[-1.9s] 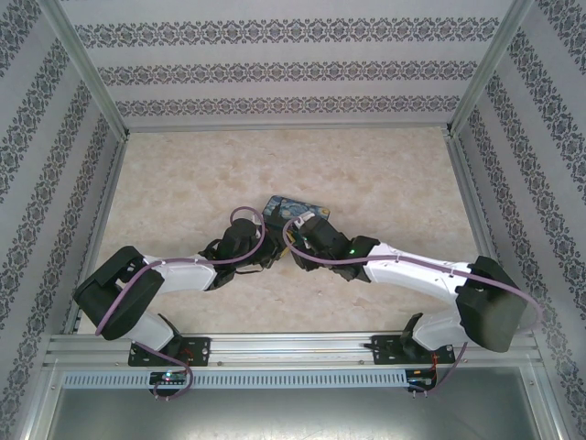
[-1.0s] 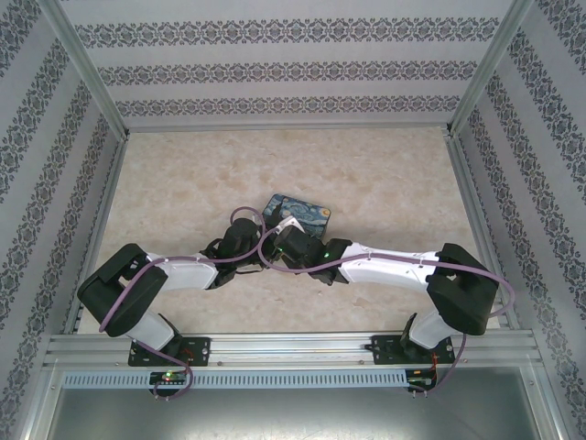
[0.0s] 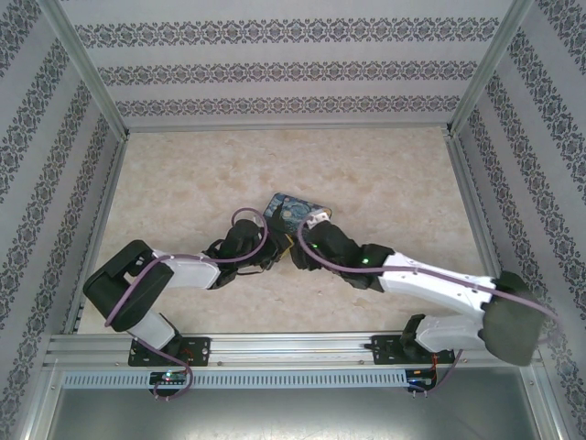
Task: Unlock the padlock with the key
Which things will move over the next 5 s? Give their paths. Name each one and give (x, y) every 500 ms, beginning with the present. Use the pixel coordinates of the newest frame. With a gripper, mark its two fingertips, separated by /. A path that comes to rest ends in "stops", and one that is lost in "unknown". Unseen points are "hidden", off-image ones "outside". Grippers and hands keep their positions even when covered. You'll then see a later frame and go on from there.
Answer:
Starry Night tin box: (297, 221) (299, 221) (299, 220) (292, 210) (292, 210) (292, 210) (294, 209) (299, 210) (303, 210) (309, 209) (314, 209)
small blue padlock: hidden hidden (287, 246) (294, 238) (293, 238) (293, 238) (295, 237) (300, 237) (305, 236) (311, 236) (317, 235)
small metal keys on a ring: hidden hidden hidden (297, 247) hidden hidden hidden hidden (299, 249) (302, 247) (309, 246)
robot's left gripper: (292, 245)/(292, 243) (284, 259)/(293, 250) (264, 249)/(281, 233) (251, 229)/(274, 214) (246, 213)/(273, 205) (246, 215)/(273, 207) (246, 216)/(272, 208) (246, 214)/(272, 205) (246, 214)/(273, 206) (252, 208)/(281, 205) (264, 209)/(294, 215)
robot's right gripper: (296, 249)/(315, 242) (295, 259)/(317, 261) (292, 247)/(313, 254) (299, 227)/(316, 231) (296, 248)/(307, 248) (292, 245)/(303, 245) (292, 241)/(296, 242) (299, 243)/(304, 244) (303, 243)/(307, 244) (310, 243)/(311, 243) (316, 242)/(317, 242)

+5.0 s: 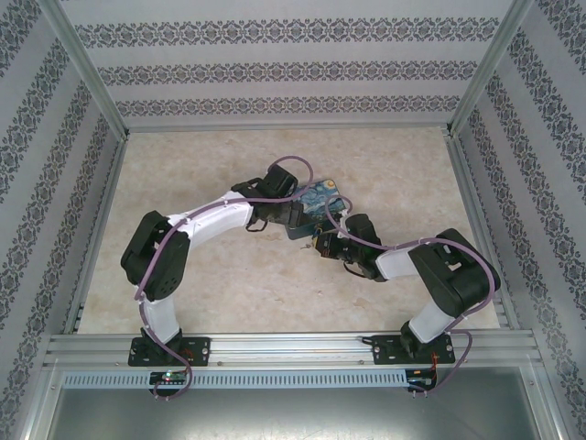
small metal keys on a ring: (309, 246) (315, 246) (320, 244) (320, 244) (320, 244) (317, 244) (316, 244) (314, 243) (311, 244) (308, 246) (307, 247)
robot's left gripper: (264, 209)/(294, 215) (270, 208)/(299, 217) (272, 209)/(301, 218) (272, 209)/(301, 218) (272, 209)/(301, 218) (272, 209)/(301, 218) (272, 209)/(301, 218) (272, 209)/(301, 218) (265, 213)/(295, 222) (277, 248)/(298, 254) (296, 251)/(309, 253)
robot's right gripper: (316, 242)/(317, 242) (324, 241)/(325, 241) (333, 241)/(340, 244) (334, 238)/(342, 242) (321, 229)/(328, 232) (321, 233)/(328, 235) (323, 234)/(328, 236) (323, 235)/(325, 236) (323, 236)/(324, 236) (318, 240)/(319, 240) (317, 242)/(317, 243)

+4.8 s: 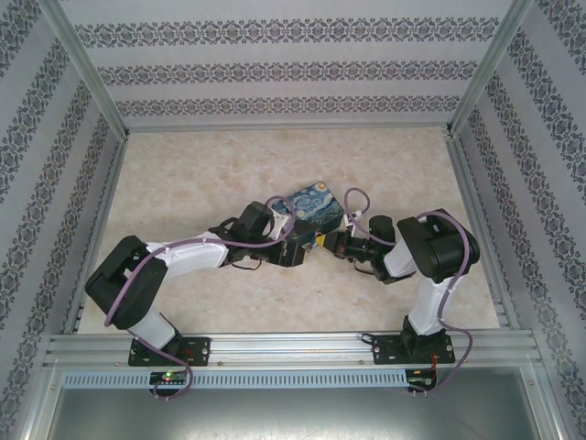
robot's left gripper: (289, 254)/(304, 258) (301, 251)/(311, 251) (302, 251)/(310, 251) (304, 250)/(310, 250) (308, 245)/(311, 244) (306, 245)/(306, 245) (294, 237)/(309, 239) (277, 200)/(303, 204) (266, 208)/(291, 217) (269, 206)/(291, 215) (272, 206)/(293, 215)

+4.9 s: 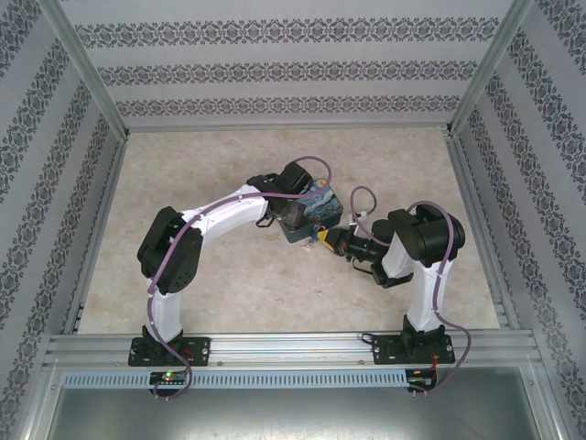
Starry Night tin box: (310, 211) (314, 211) (317, 210) (321, 209) (324, 207) (325, 206) (322, 209) (317, 215) stops
small blue padlock: (316, 235) (320, 234) (324, 234) (328, 233) (336, 227) (346, 226) (358, 253) (367, 263) stops
small metal keys on a ring: (308, 243) (312, 242) (317, 242) (321, 240) (328, 235) (337, 234) (348, 258) (353, 268) stops
robot's left gripper: (271, 206)/(292, 215) (275, 206)/(295, 215) (276, 207)/(296, 215) (281, 206)/(300, 215) (288, 205)/(306, 213) (289, 204)/(307, 213) (282, 203)/(307, 215) (246, 195)/(280, 204) (175, 208)/(210, 206) (155, 214)/(189, 210) (169, 213)/(201, 211)
robot's right gripper: (321, 236)/(321, 237) (327, 238)/(327, 238) (327, 237)/(327, 237) (332, 234)/(332, 234) (340, 227)/(341, 227) (349, 224)/(349, 224) (358, 255)/(359, 256) (365, 240)/(381, 262) (395, 196)/(422, 214) (402, 203)/(434, 213) (382, 200)/(413, 203)

